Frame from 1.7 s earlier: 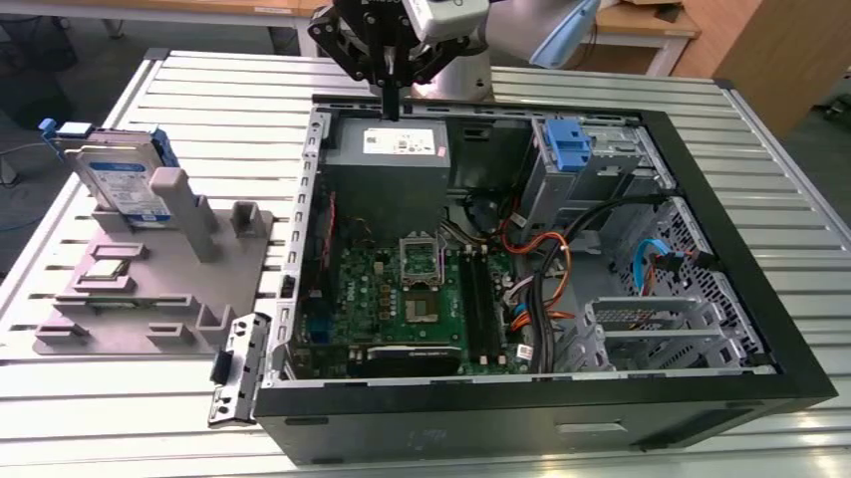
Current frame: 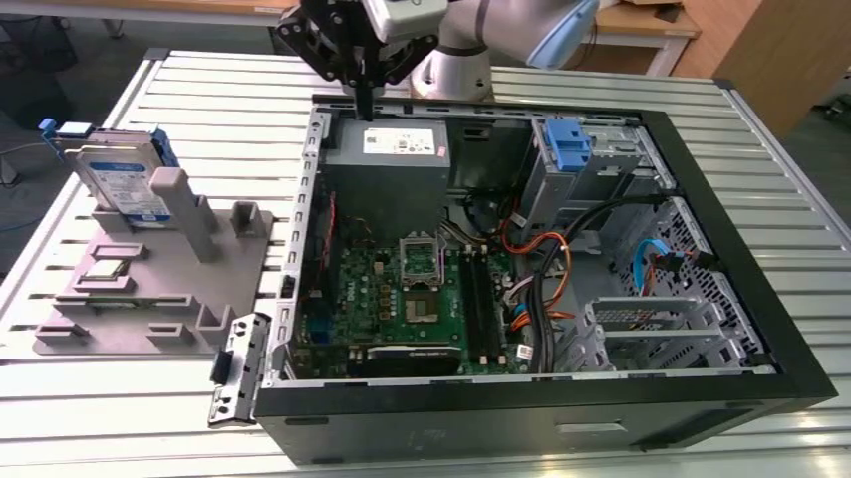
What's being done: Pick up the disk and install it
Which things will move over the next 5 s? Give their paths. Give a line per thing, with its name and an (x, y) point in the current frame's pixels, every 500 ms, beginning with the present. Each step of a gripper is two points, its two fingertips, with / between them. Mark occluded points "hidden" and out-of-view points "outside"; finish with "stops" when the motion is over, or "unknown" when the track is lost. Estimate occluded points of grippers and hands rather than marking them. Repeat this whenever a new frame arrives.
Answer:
gripper: (367, 116)/(367, 116) (357, 116)/(357, 116) (349, 116)/(349, 116) (341, 115)/(340, 115) (332, 115)/(332, 115) (324, 115)/(323, 115) (314, 115)/(313, 115) (303, 115)/(303, 115) (294, 114)/(294, 114) (284, 114)/(284, 114) (274, 114)/(274, 114)

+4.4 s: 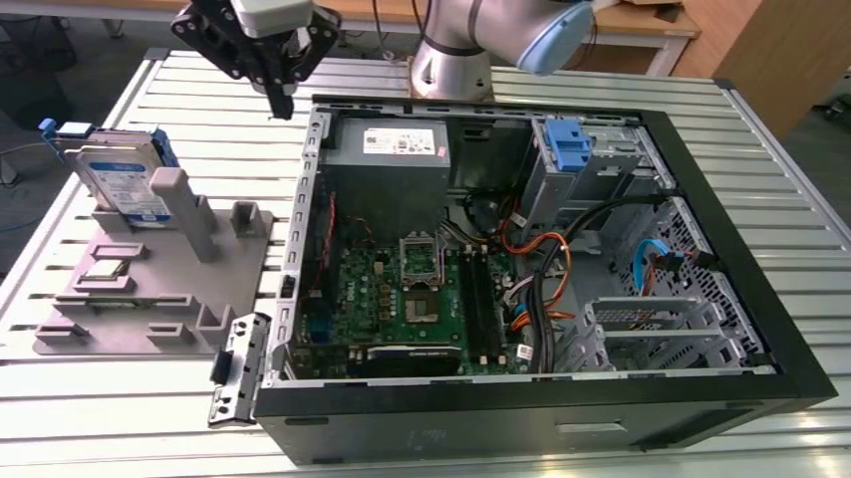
gripper: (286, 114)/(286, 114) (276, 114)/(276, 114) (266, 114)/(266, 114) (257, 114)/(257, 114) (249, 114)/(248, 114) (241, 113)/(240, 113) (231, 113)/(231, 113) (226, 114)/(226, 114) (225, 114)/(225, 114) (218, 115)/(218, 115) (218, 115)/(218, 115)

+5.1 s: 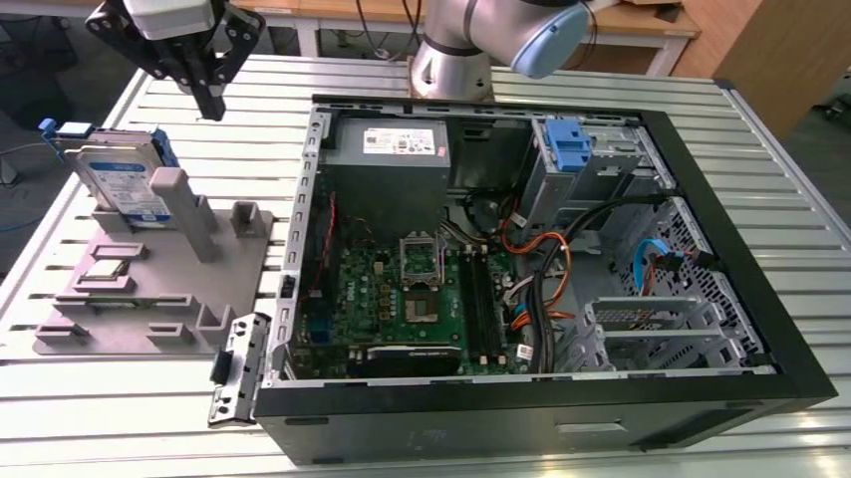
gripper: (218, 115)/(218, 115) (213, 116)/(213, 116) (202, 117)/(202, 117) (192, 117)/(192, 117) (179, 118)/(179, 118) (164, 120)/(163, 120) (147, 122)/(147, 122) (135, 124)/(135, 124) (125, 123)/(125, 123) (119, 120)/(119, 120) (118, 117)/(117, 117)

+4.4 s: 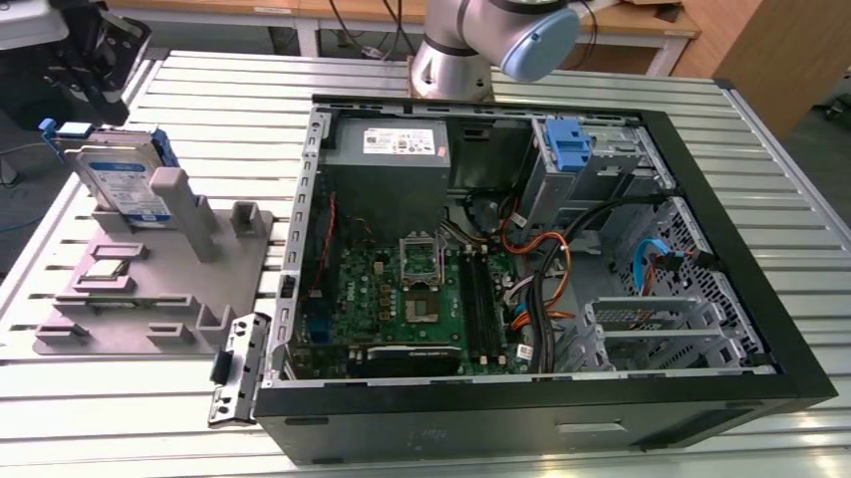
gripper: (120, 120)/(120, 120) (118, 117)/(118, 117) (117, 116)/(117, 116) (118, 116)/(117, 116) (117, 116)/(117, 116) (112, 117)/(112, 117) (103, 119)/(103, 119) stops

